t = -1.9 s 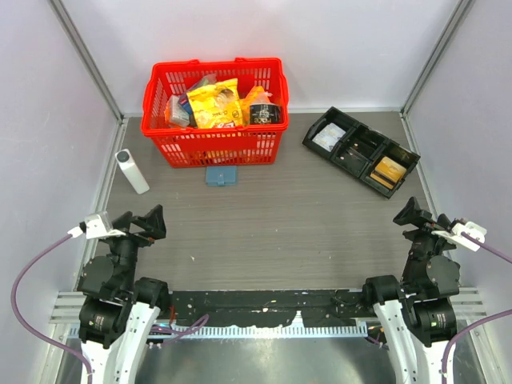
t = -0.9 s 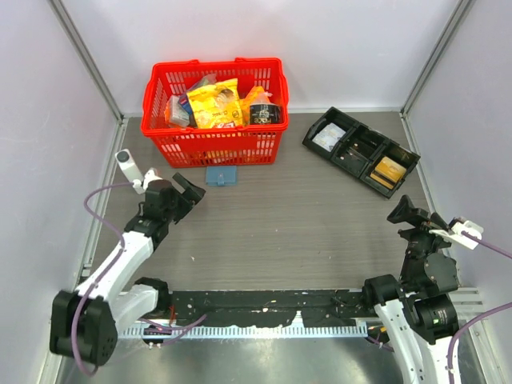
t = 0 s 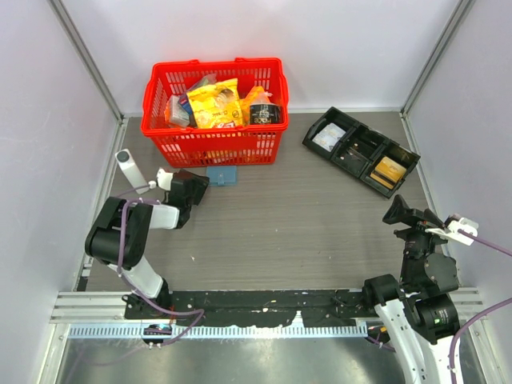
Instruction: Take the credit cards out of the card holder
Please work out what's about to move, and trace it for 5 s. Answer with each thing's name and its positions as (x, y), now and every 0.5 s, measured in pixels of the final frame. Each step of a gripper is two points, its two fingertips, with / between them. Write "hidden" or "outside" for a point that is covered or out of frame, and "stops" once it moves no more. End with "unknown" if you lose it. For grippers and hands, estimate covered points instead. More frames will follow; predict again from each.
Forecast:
blue card holder: (222, 176) (222, 175) (225, 175) (229, 195) (246, 227) (249, 231) (249, 231) (250, 233) (257, 236) (263, 237) (267, 238)
robot's left gripper: (201, 189)/(207, 178) (206, 181)/(208, 176) (209, 179)/(209, 179) (212, 196)/(212, 196) (225, 236)/(229, 232) (220, 219)/(243, 214) (227, 214)/(248, 216) (236, 234)/(253, 232) (248, 249)/(265, 245) (245, 232)/(255, 230) (256, 254)/(265, 250)
robot's right gripper: (398, 195)/(425, 207) (396, 195)/(423, 206) (394, 195)/(421, 205) (382, 188)/(409, 195) (335, 195)/(358, 197) (312, 228)/(330, 232) (294, 234)/(312, 238) (270, 245)/(287, 246) (273, 237)/(290, 240) (269, 235)/(285, 237) (269, 239)/(283, 239)

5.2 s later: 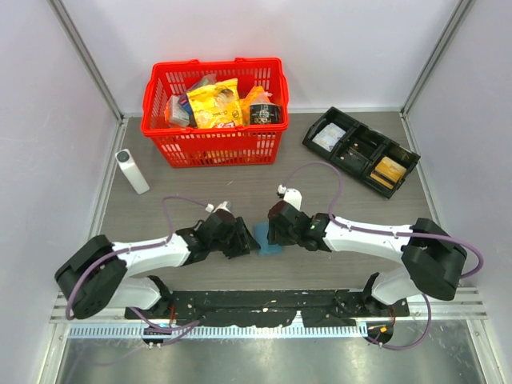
robot's left gripper: (249, 250)/(259, 246) (246, 244)/(256, 239) (253, 243)/(262, 238) (258, 244)/(259, 243) (258, 243)/(259, 243) (259, 244)/(259, 243) (259, 244)/(259, 243) (259, 244)/(259, 243) (256, 244)/(256, 244) stops
robot's right gripper: (269, 237)/(280, 236) (267, 234)/(274, 233) (266, 235)/(273, 234) (267, 235)/(272, 234) (269, 235)/(272, 234) (272, 237)/(275, 236) (269, 240)/(280, 237) (273, 238)/(274, 238) (276, 235)/(276, 235) (282, 234)/(295, 231) (264, 240)/(278, 235)

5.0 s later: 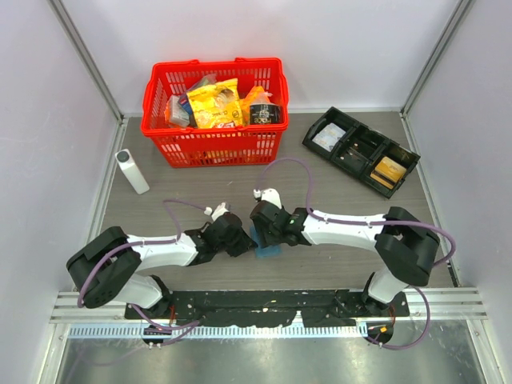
robot's left gripper: (254, 244)/(255, 244) (254, 245)/(255, 244) (254, 245)/(254, 245) (250, 246)/(250, 246) (249, 246)/(250, 246) (249, 246)/(249, 245) (246, 244)/(249, 243) (234, 236)/(254, 236) (251, 241)/(272, 250) (258, 242)/(277, 253) (252, 241)/(266, 249)
robot's right gripper: (264, 240)/(278, 234) (269, 237)/(276, 234) (284, 234)/(286, 234) (279, 227)/(296, 224) (262, 237)/(282, 232) (279, 240)/(288, 238) (281, 241)/(289, 241) (277, 238)/(287, 238) (282, 238)/(284, 239) stops

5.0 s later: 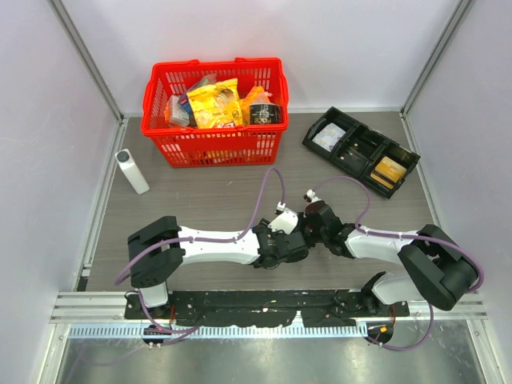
blue card holder: hidden hidden hidden hidden (256, 240) (252, 239) (256, 240) (259, 241) (261, 241) (265, 240) (266, 239)
robot's left gripper: (254, 242)/(265, 248) (254, 240)/(276, 250) (253, 243)/(271, 250) (244, 234)/(258, 237) (224, 237)/(232, 237) (228, 243)/(233, 242) (233, 244)/(237, 243) (236, 245)/(240, 244) (238, 246)/(242, 245) (238, 247)/(246, 244) (214, 248)/(238, 238)
robot's right gripper: (284, 241)/(284, 241) (284, 241)/(285, 241) (284, 241)/(285, 241) (285, 241)/(285, 241) (284, 240)/(285, 241) (284, 237)/(290, 238) (271, 225)/(284, 225) (266, 238)/(276, 240) (261, 241)/(270, 243) (246, 238)/(257, 239) (239, 230)/(255, 229)

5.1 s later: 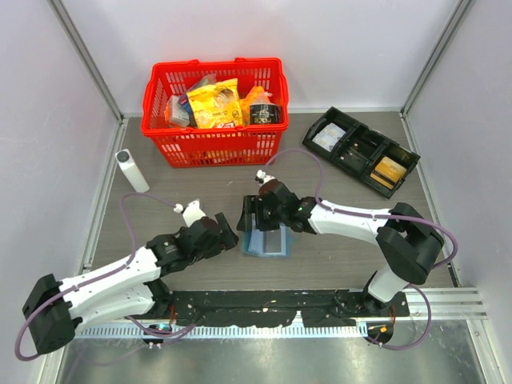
robot's left gripper: (212, 247)/(236, 237) (209, 229)/(231, 224) (242, 228)/(270, 234) (268, 234)/(290, 241) (244, 246)/(264, 247) (247, 249)/(262, 248) (247, 249)/(261, 248) (248, 250)/(262, 248) (248, 250)/(262, 248) (248, 251)/(261, 249) (244, 248)/(256, 244)
robot's right gripper: (239, 228)/(256, 227) (279, 197)/(306, 195) (306, 209)/(333, 210) (306, 217)/(332, 217) (294, 227)/(315, 225) (274, 227)/(290, 225) (273, 234)/(288, 233) (272, 235)/(284, 235) (270, 234)/(281, 234) (265, 233)/(274, 233) (253, 237)/(262, 236)

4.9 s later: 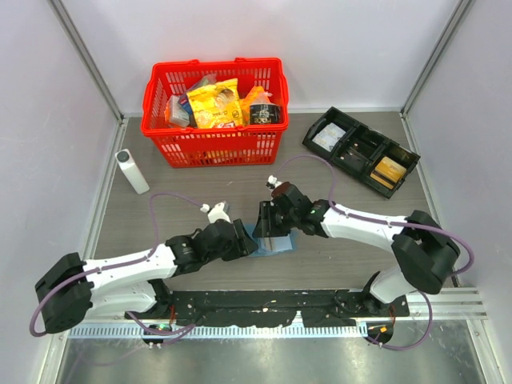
robot's left gripper: (245, 249)/(257, 245) (243, 246)/(254, 243) (251, 240)/(259, 238) (252, 243)/(253, 243) (253, 244)/(253, 244) (252, 245)/(252, 245) (252, 245)/(252, 245) (254, 241)/(255, 240) stops
robot's right gripper: (254, 236)/(263, 235) (250, 235)/(261, 233) (262, 225)/(273, 224) (266, 236)/(277, 235) (265, 236)/(273, 236) (265, 237)/(270, 238) (268, 239)/(268, 239) (266, 239)/(266, 239) (266, 240)/(266, 240) (264, 237)/(265, 238) (264, 235)/(264, 235)

